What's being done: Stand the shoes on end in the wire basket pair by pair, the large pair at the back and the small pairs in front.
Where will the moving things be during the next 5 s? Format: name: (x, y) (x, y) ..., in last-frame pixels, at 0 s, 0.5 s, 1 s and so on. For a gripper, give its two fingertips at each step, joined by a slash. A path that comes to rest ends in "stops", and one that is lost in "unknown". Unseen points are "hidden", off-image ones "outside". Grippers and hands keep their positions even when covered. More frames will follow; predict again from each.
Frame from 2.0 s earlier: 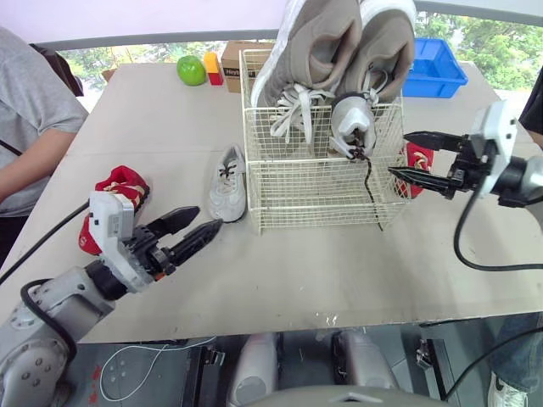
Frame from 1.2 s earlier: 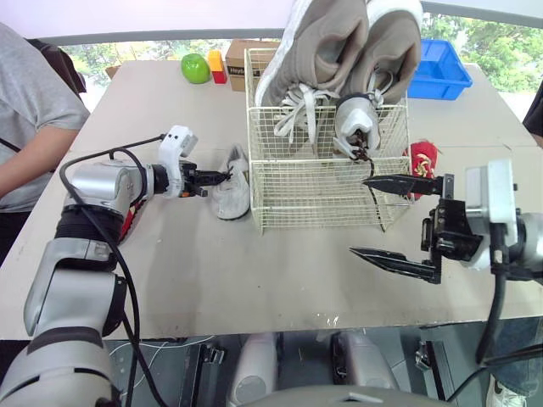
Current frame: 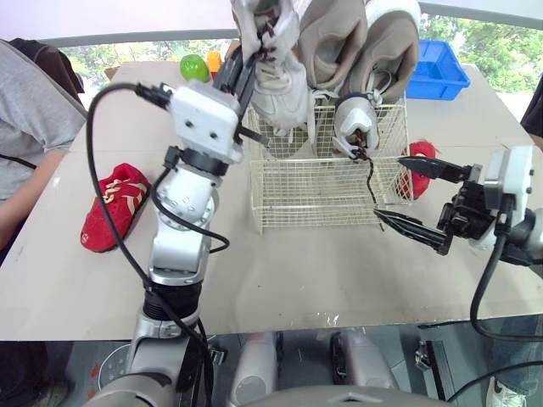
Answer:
small white sneaker: (273, 59) (288, 125) (285, 136) (283, 140) (283, 140) (283, 140) (283, 140) (283, 140) (282, 140) (277, 141) (277, 141)
small red sneaker: (416, 170) (416, 170) (416, 170) (416, 170) (416, 170) (416, 169) (434, 166) (442, 139) (430, 127) (346, 197) (302, 217)
small white sneaker: (352, 138) (352, 138) (352, 138) (352, 138) (352, 138) (352, 138) (352, 138) (352, 138) (350, 139) (338, 140) (338, 140)
large beige sneaker: (311, 66) (308, 71) (307, 71) (306, 71) (306, 71) (306, 71) (306, 71) (302, 71) (297, 71) stops
left gripper: (249, 42)/(257, 51) (268, 132)/(277, 142) (238, 138)/(266, 156) (267, 167)/(297, 194) (341, 195)/(374, 234) (348, 204)/(384, 243) (270, 186)/(291, 212) (262, 175)/(278, 199) (271, 165)/(285, 188) (264, 142)/(274, 157) (267, 179)/(270, 207)
right gripper: (397, 159)/(373, 210) (411, 162)/(384, 208) (414, 158)/(384, 199) (441, 159)/(405, 185) (437, 163)/(417, 189) (415, 162)/(411, 185) (437, 169)/(430, 185) (464, 144)/(455, 159) (469, 130)/(462, 146) (389, 197)/(395, 211) (342, 201)/(348, 213)

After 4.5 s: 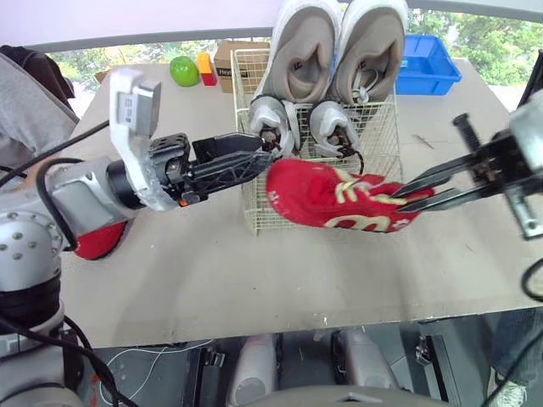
small red sneaker: (346, 197) (302, 217) (278, 232) (271, 155) (293, 114) (302, 108) (311, 102) (322, 109) (335, 135) (348, 161) (357, 177)
left gripper: (264, 142)/(274, 157) (267, 179)/(270, 207) (271, 205)/(273, 224) (255, 154)/(259, 159) (276, 123)/(282, 128) (276, 124)/(289, 133) (276, 126)/(295, 138) (275, 137)/(299, 154) (274, 163)/(297, 186) (272, 189)/(295, 218) (239, 205)/(262, 232)
right gripper: (389, 197)/(395, 211) (342, 201)/(348, 213) (312, 203)/(319, 214) (356, 122)/(351, 176) (310, 109)/(287, 127) (324, 105)/(309, 120) (339, 101)/(330, 112) (352, 110)/(348, 119) (363, 138)/(359, 148) (374, 166)/(369, 177) (374, 184)/(371, 204)

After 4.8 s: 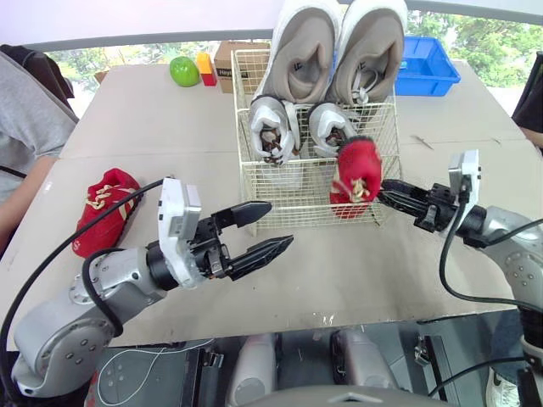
small white sneaker: (277, 141) (281, 141) (285, 141) (288, 142) stops
small red sneaker: (114, 209) (114, 209) (114, 209) (119, 208) (137, 175) (195, 123) (278, 131) (307, 159) (291, 173) (305, 182) (305, 182)
large beige sneaker: (297, 71) (302, 71) (307, 71) stops
left gripper: (271, 205)/(294, 237) (191, 205)/(216, 225) (111, 204)/(138, 213) (85, 204)/(104, 207) (126, 179)/(130, 184) (178, 135)/(185, 143) (253, 140)/(263, 153) (279, 164)/(288, 180) (260, 178)/(274, 193) (260, 185)/(289, 205) (294, 163)/(313, 194)
right gripper: (380, 182)/(376, 194) (366, 187)/(362, 219) (351, 191)/(349, 244) (349, 195)/(344, 262) (361, 197)/(352, 262) (372, 192)/(362, 251) (381, 188)/(370, 244) (382, 188)/(372, 243) (390, 193)/(378, 244) (392, 195)/(376, 243) (390, 189)/(370, 235)

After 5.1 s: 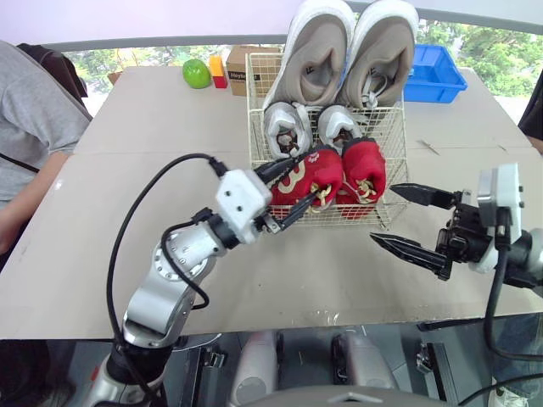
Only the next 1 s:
small red sneaker: (305, 182) (294, 177) (281, 179)
left gripper: (301, 159)/(318, 192) (279, 156)/(291, 175) (258, 163)/(269, 175)
right gripper: (389, 187)/(369, 234) (391, 194)/(373, 240) (395, 203)/(379, 248)

